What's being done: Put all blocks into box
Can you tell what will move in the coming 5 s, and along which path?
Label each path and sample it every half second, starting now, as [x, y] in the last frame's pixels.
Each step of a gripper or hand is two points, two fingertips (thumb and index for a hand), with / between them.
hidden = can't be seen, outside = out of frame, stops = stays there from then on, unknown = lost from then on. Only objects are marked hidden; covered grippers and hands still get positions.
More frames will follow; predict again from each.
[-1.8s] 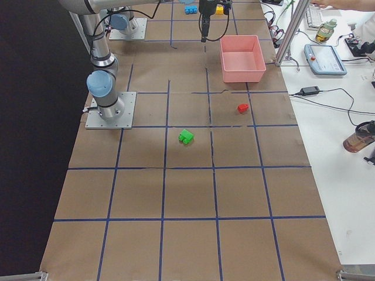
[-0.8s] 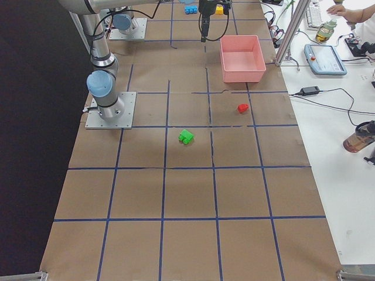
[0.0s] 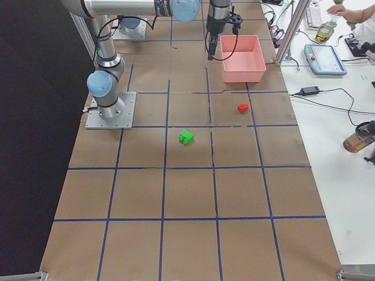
green block: [186, 137] [186, 137] [186, 137] [186, 137] [186, 137] [186, 137] [186, 137] [186, 137] [187, 137] [197, 131] [213, 116]
blue block: hidden hidden [191, 9] [191, 10] [191, 10] [194, 9] [203, 7] [213, 5] [228, 17] [236, 29] [240, 38]
left gripper: [210, 60]/[212, 56] [209, 88]/[212, 84] [206, 110]/[210, 107] [198, 121]/[202, 117] [189, 132]/[194, 128] [184, 140]/[189, 135] [183, 142]/[189, 136] [182, 143]/[189, 136] [183, 143]/[189, 137] [194, 136]/[199, 131] [212, 122]/[216, 116]
right gripper: outside outside outside outside outside [197, 11]/[196, 8] [205, 11]/[205, 7] [213, 10]/[214, 6] [227, 22]/[228, 17] [235, 35]/[236, 30] [238, 43]/[239, 39]

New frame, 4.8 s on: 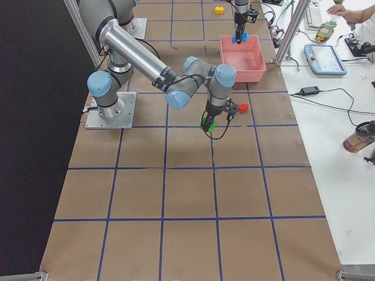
green block: [207, 124] [225, 98] [233, 81] [236, 68] [240, 56] [239, 63] [239, 70] [239, 72] hidden hidden hidden
blue block: [240, 38] hidden hidden hidden [238, 56] stops
yellow block: [219, 10] [219, 10] [219, 10] [219, 10] [219, 10] [219, 10] [219, 10] [217, 10] [219, 9] [224, 9] [228, 8]
left gripper: [205, 130]/[209, 124] [226, 104]/[229, 99] [236, 87]/[238, 82] [239, 74]/[241, 69] [243, 60]/[244, 56] [243, 59]/[245, 55] [243, 57]/[245, 53] [245, 65]/[249, 61] [249, 78]/[253, 74] [252, 91]/[256, 88] [255, 104]/[260, 101]
right gripper: [238, 43]/[239, 39] outside outside outside outside outside outside [220, 11]/[221, 8] [223, 10]/[224, 6] [227, 7]/[227, 4] [232, 5]/[231, 2]

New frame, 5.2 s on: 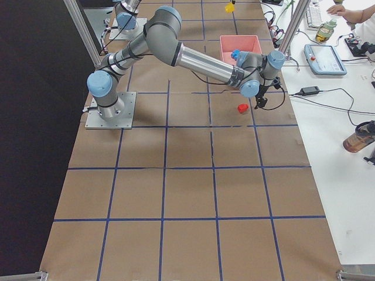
red block: [243, 108] [243, 108] [243, 108] [246, 105] [250, 101] [251, 83] [250, 59] [243, 60] [236, 61] [231, 61] [231, 61]
yellow block: [230, 8] [239, 20] [243, 38] hidden hidden hidden [243, 51] stops
left gripper: [256, 108]/[261, 105] [254, 111]/[258, 108] [250, 114]/[255, 110] [250, 110]/[254, 106] [254, 104]/[257, 100] [255, 85]/[257, 82] [255, 61]/[257, 57] [251, 61]/[253, 57] [247, 61]/[249, 56] [240, 59]/[242, 55] [226, 55]/[228, 50]
right gripper: [233, 4]/[233, 1] [242, 15]/[242, 11] [247, 25]/[248, 21] [239, 23]/[240, 19] [228, 14]/[229, 10] outside outside outside outside outside outside
human hand: [332, 15]/[327, 11] [332, 15]/[327, 11] [332, 15]/[327, 11] [338, 18]/[333, 14] [346, 22]/[342, 19] [355, 28]/[351, 28] [363, 34]/[360, 40] outside outside outside outside

